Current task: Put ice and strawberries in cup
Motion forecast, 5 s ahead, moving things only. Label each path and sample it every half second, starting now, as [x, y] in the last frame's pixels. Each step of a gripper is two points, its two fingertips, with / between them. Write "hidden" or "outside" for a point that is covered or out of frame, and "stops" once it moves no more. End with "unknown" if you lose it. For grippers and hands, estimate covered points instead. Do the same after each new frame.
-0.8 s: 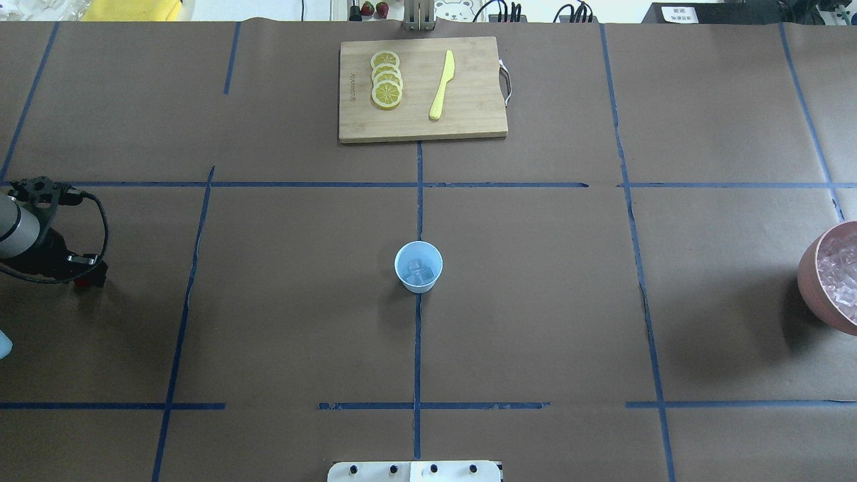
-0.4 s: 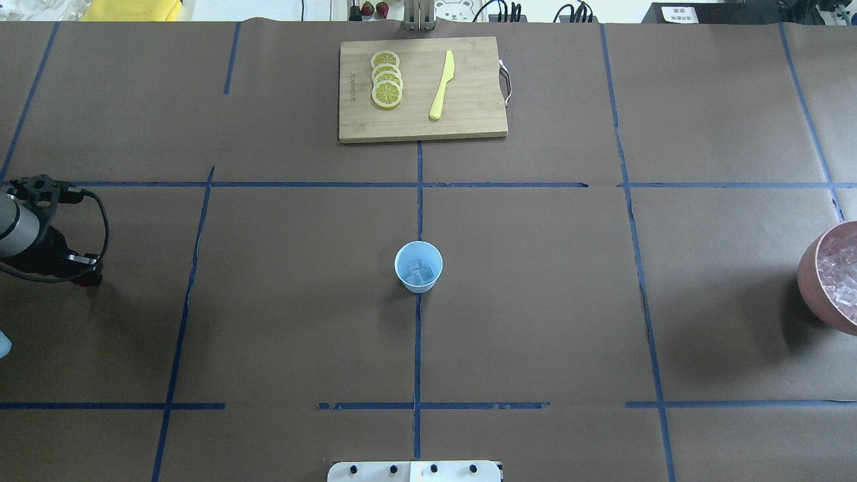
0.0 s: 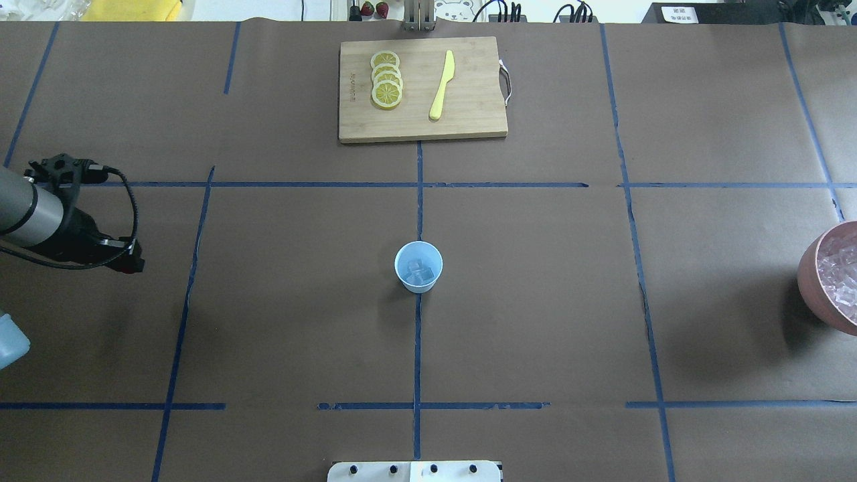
red strawberry: hidden [308, 285] [353, 284] [404, 282] hidden [414, 274] stops
robot's left gripper: [129, 278]/[146, 278] [305, 296]/[322, 293] [410, 301]/[428, 298] [413, 287]/[430, 285] [408, 276]/[426, 273] [406, 275]/[425, 271] [396, 276]/[431, 270] [357, 267]/[393, 263] [191, 267]/[237, 272] [1, 246]/[67, 263] outside

